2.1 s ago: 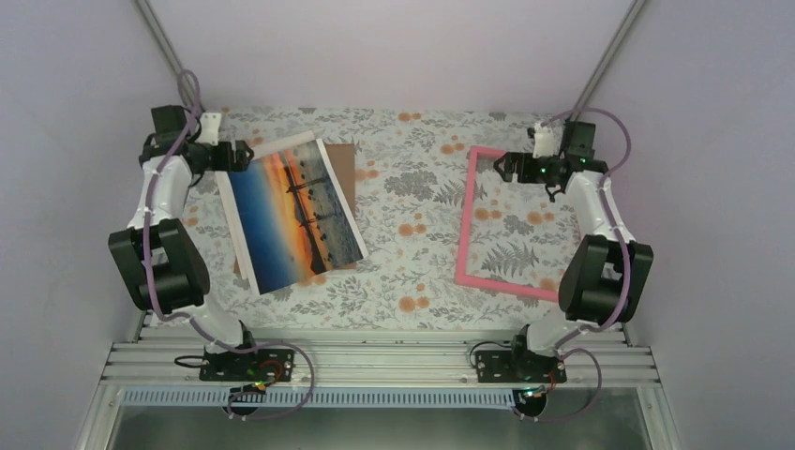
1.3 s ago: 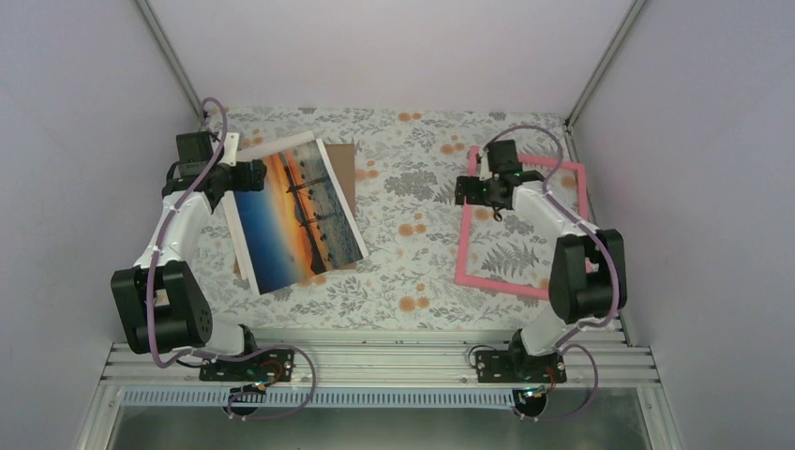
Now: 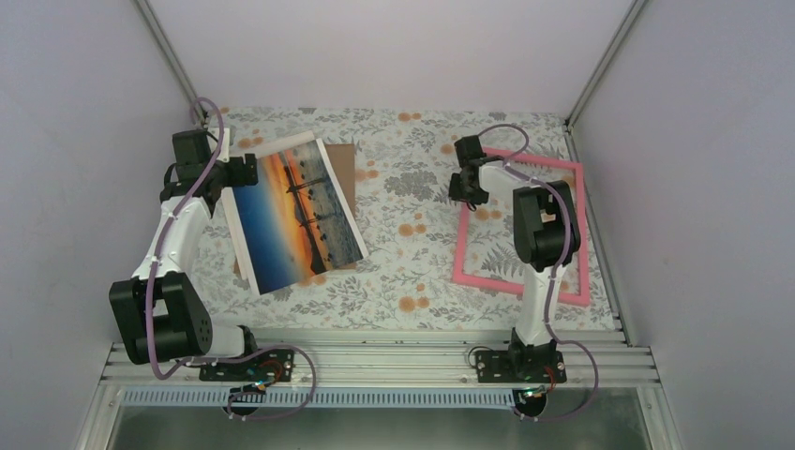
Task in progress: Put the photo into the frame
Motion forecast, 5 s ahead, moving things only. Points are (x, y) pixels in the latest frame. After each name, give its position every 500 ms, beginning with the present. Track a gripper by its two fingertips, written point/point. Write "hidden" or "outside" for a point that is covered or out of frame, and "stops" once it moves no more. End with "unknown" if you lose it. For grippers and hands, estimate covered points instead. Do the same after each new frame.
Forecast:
pink picture frame: (523, 224) (513, 221) (513, 221) (513, 221) (508, 215) (486, 173) (460, 109) (440, 128) (444, 166) (460, 176) (462, 178)
robot's left gripper: (214, 160)/(254, 161) (223, 142)/(263, 146) (233, 132)/(274, 140) (234, 141)/(274, 147) (240, 146)/(280, 152) (276, 131)/(312, 142) (364, 109)/(386, 132) (393, 126)/(405, 155) (433, 181)/(435, 218) (442, 220)/(439, 254) (457, 248)/(453, 272)
robot's right gripper: (458, 195)/(469, 197) (437, 135)/(442, 137) (446, 154)/(465, 159) (450, 185)/(466, 189) (455, 186)/(460, 187) (431, 133)/(436, 135) (442, 65)/(444, 66) (451, 74)/(449, 77) (462, 98)/(459, 102) (483, 108)/(480, 112) (485, 111)/(482, 115)

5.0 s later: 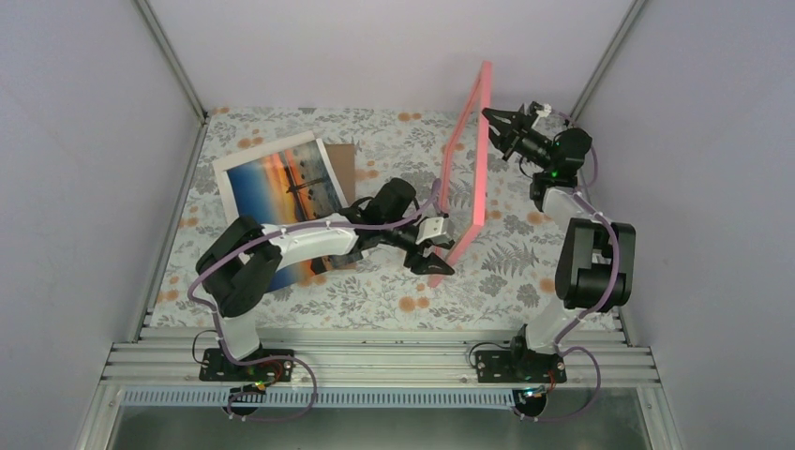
pink picture frame: (462, 178) (475, 177) (467, 177) (446, 181) (445, 191) (444, 201) (443, 208) (443, 208) (444, 207) stops
robot's left gripper: (457, 249)/(453, 271) (454, 245)/(453, 249) (447, 239)/(447, 244) (445, 252)/(445, 257) (445, 270)/(446, 278) (440, 219)/(450, 256) (338, 166)/(364, 191) (277, 169)/(310, 178) (244, 172)/(278, 173) (241, 176)/(274, 176) (247, 196)/(272, 193)
robot's right gripper: (485, 111)/(482, 116) (506, 106)/(498, 133) (529, 124)/(531, 154) (536, 119)/(550, 139) (523, 127)/(532, 141) (513, 148)/(512, 162) (463, 163)/(471, 169) (381, 177)/(399, 174) (345, 194)/(368, 194) (356, 188)/(382, 190) (345, 186)/(367, 190)

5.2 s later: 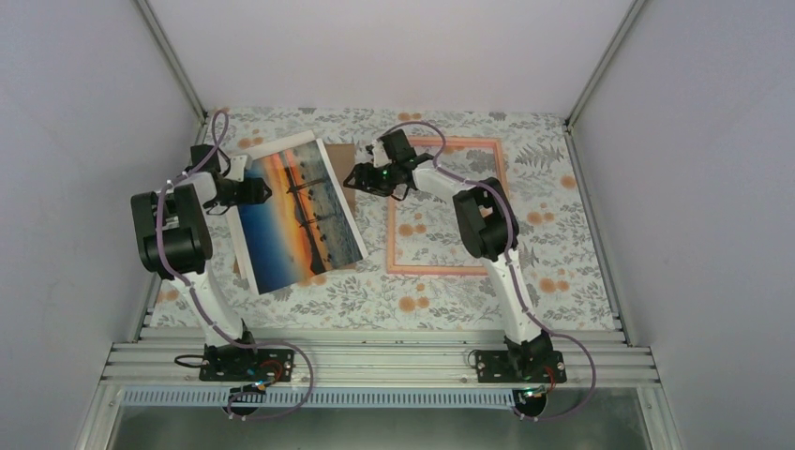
robot's right gripper: (344, 185)/(362, 190) (351, 191)/(355, 193) (342, 187)/(345, 189) (353, 185)/(354, 185) (362, 173)/(366, 176) (355, 183)/(369, 189) (356, 185)/(368, 190) (361, 187)/(364, 189) (357, 191)/(360, 192) (353, 182)/(356, 184) (352, 187)/(354, 189)

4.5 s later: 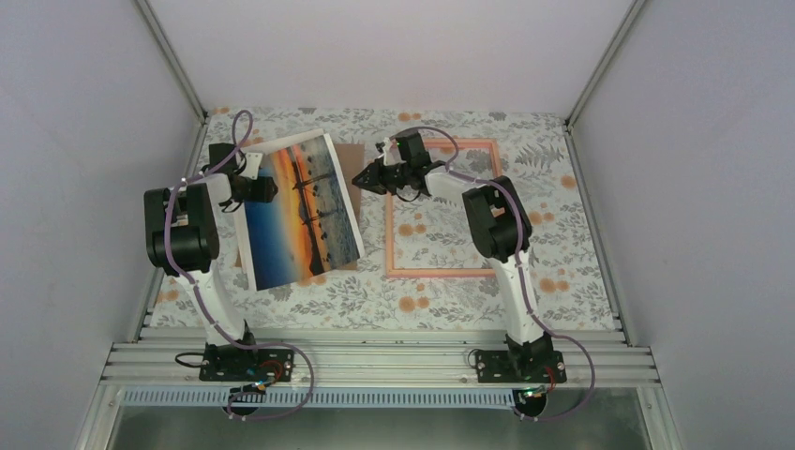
clear plastic sheet: (302, 210) (303, 211) (306, 211) (323, 207) (362, 203) (397, 201) (421, 202) (435, 203) (437, 204) (438, 211) (439, 215)
robot's left gripper: (260, 190)/(278, 191) (260, 190)/(279, 191) (255, 190)/(285, 192) (250, 183)/(281, 187) (256, 176)/(288, 184) (316, 160)/(342, 174) (382, 194)/(397, 220) (415, 251)/(413, 274) (410, 265)/(406, 283) (404, 275)/(402, 283) (396, 282)/(390, 298)
robot's right gripper: (353, 182)/(356, 184) (352, 187)/(354, 189) (356, 188)/(356, 188) (370, 175)/(370, 175) (410, 166)/(410, 167) (451, 168)/(452, 168) (478, 170)/(479, 171) (484, 171)/(485, 171) (487, 172)/(487, 172) (489, 181)/(489, 181) (487, 197)/(488, 197)

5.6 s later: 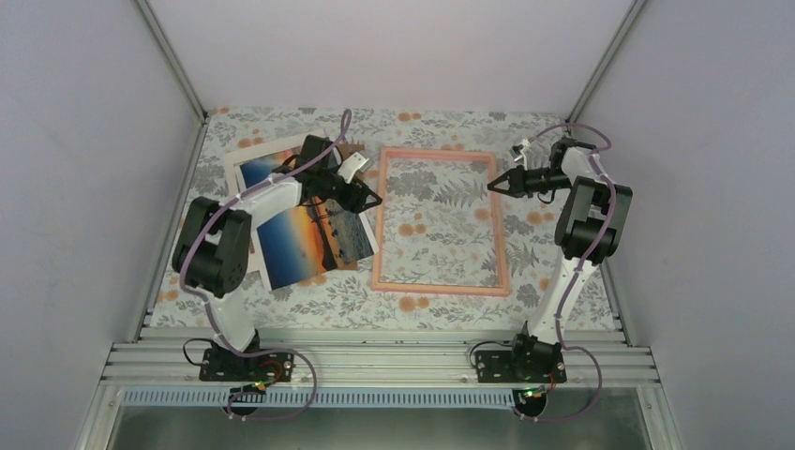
robot's left gripper: (368, 189)/(381, 201) (370, 199)/(385, 205) (372, 204)/(385, 208) (372, 204)/(385, 208) (370, 205)/(384, 209) (370, 205)/(384, 209) (356, 178)/(371, 183) (322, 155)/(339, 161) (334, 215)/(350, 229) (304, 219)/(320, 237) (306, 202)/(323, 218)
robot's right gripper: (490, 187)/(490, 187) (487, 191)/(488, 191) (477, 193)/(479, 196) (472, 205)/(475, 208) (471, 209)/(473, 210) (464, 195)/(465, 196) (465, 182)/(465, 183) (465, 173)/(465, 173) (464, 174)/(464, 174) (463, 176)/(463, 177) (458, 169)/(457, 170)

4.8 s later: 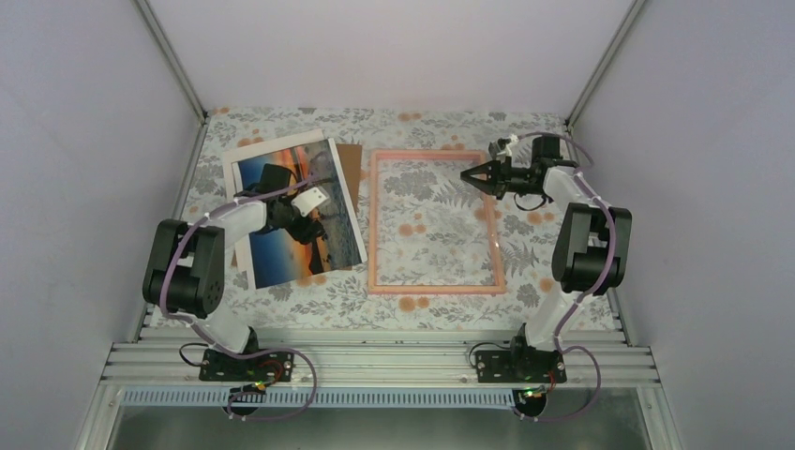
robot's left gripper: (307, 215)/(323, 232) (299, 190)/(319, 204) (298, 185)/(319, 197) (299, 180)/(322, 193) (303, 180)/(325, 191) stops
robot's right gripper: (462, 175)/(462, 175) (452, 164)/(451, 165) (449, 174)/(449, 175) (452, 197)/(452, 198) (457, 204)/(457, 205) stops

